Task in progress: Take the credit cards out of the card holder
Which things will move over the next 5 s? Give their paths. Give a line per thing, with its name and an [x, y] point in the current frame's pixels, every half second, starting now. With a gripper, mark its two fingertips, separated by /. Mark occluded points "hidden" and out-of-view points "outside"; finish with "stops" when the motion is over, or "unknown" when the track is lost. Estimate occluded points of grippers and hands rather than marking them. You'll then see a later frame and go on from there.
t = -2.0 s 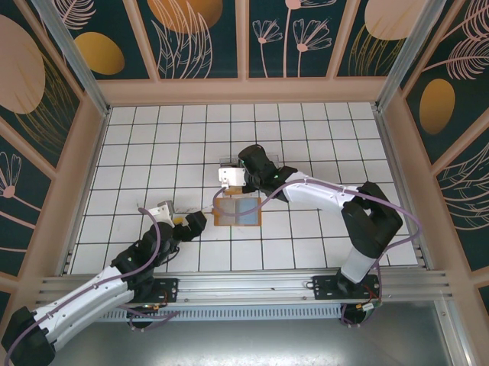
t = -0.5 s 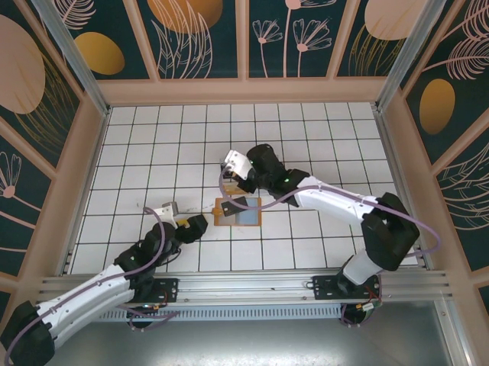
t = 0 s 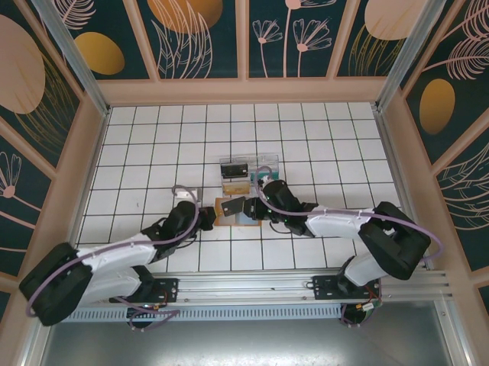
black credit card: [235, 206] [235, 206] [235, 206] [235, 205] [235, 205] [233, 203] [234, 200] [227, 185] [226, 172] hidden hidden
robot's left gripper: [213, 209]/[214, 209] [223, 206]/[223, 206] [224, 208]/[224, 208] [224, 208]/[224, 208] [225, 209]/[225, 209] [226, 209]/[226, 209] [222, 205]/[225, 205] [198, 197]/[219, 194] [178, 204]/[198, 199] [173, 208]/[195, 203] [172, 209]/[194, 204]
robot's right gripper: [244, 205]/[249, 205] [243, 204]/[246, 207] [244, 206]/[247, 209] [246, 209]/[250, 212] [244, 206]/[246, 208] [242, 202]/[244, 204] [241, 200]/[242, 200] [230, 178]/[231, 178] [231, 162]/[231, 162] [233, 170]/[233, 170] [231, 172]/[231, 172]

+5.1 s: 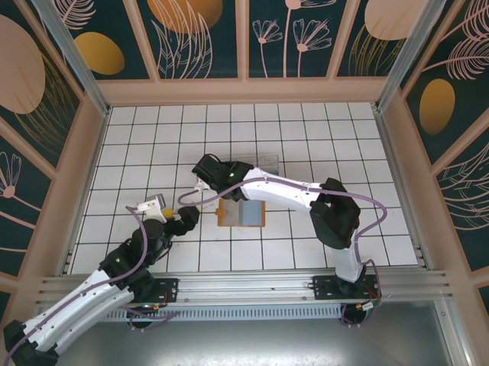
robot's right gripper: [232, 172]/[232, 172] [233, 173]/[233, 173] [232, 173]/[231, 166] [235, 169]/[235, 166] [235, 170]/[235, 167] [240, 168]/[241, 165] [243, 174]/[245, 167] [237, 177]/[239, 169] [235, 175]/[236, 167] [234, 172]/[235, 167] [234, 171]/[234, 170]

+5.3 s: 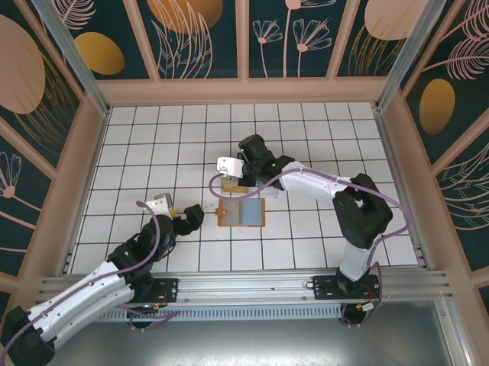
robot's left gripper: [176, 211]/[198, 206] [176, 211]/[198, 206] [176, 211]/[198, 206] [179, 211]/[201, 206] [201, 217]/[211, 215] [215, 219]/[219, 217] [220, 219]/[224, 218] [221, 220]/[226, 219] [224, 218]/[234, 216] [229, 217]/[239, 216] [220, 216]/[231, 213]
robot's right gripper: [234, 170]/[234, 170] [236, 169]/[236, 169] [236, 166]/[236, 161] [238, 160]/[242, 153] [252, 195]/[256, 193] [261, 213]/[262, 213] stops

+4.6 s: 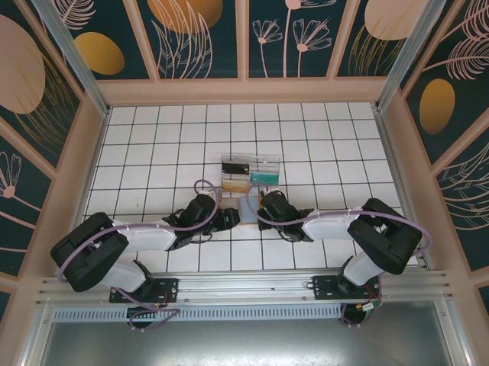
robot's left gripper: [229, 217]/[239, 215] [219, 216]/[230, 213] [219, 218]/[230, 216] [221, 217]/[231, 215] [220, 215]/[230, 213] [218, 216]/[228, 214] [219, 217]/[230, 215] [221, 215]/[235, 213] [227, 215]/[241, 213] [236, 210]/[250, 209] [254, 214]/[267, 213]
robot's right gripper: [261, 213]/[262, 213] [261, 213]/[262, 213] [261, 213]/[262, 213] [261, 213]/[262, 213] [260, 213]/[261, 213] [260, 213]/[261, 213] [260, 213]/[261, 213] [260, 213]/[261, 213] [259, 213]/[261, 213] [263, 214]/[265, 214] [276, 209]/[280, 209]

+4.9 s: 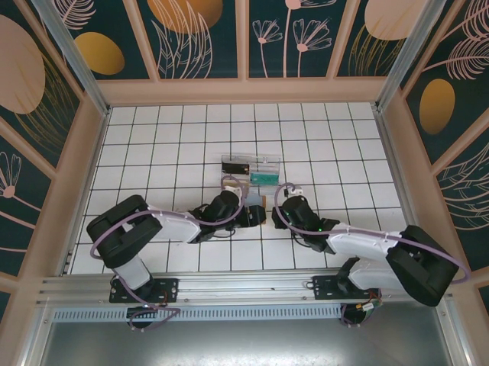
robot's left gripper: [253, 214]/[265, 213] [246, 205]/[251, 204] [226, 211]/[227, 211] [227, 213]/[228, 213] stops
robot's right gripper: [275, 209]/[279, 209] [269, 209]/[273, 209] [244, 202]/[246, 202] [240, 207]/[243, 207] stops

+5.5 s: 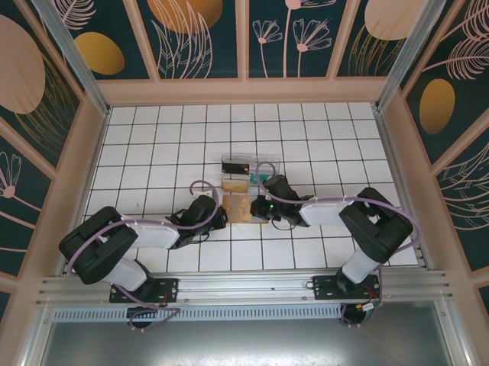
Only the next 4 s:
gold credit card: [244, 208] [253, 202] [249, 192] [238, 189] hidden hidden hidden hidden [235, 186]
robot's left gripper: [225, 215]/[225, 215] [225, 215]/[225, 215] [209, 204]/[227, 199] [181, 210]/[200, 202] [173, 213]/[192, 205] stops
robot's right gripper: [252, 209]/[252, 209] [261, 201]/[262, 201] [257, 192]/[257, 192] [242, 185]/[242, 185] [238, 184]/[238, 183] [237, 187]/[237, 187] [239, 186]/[239, 186] [239, 182]/[239, 177] [239, 178]/[240, 172]

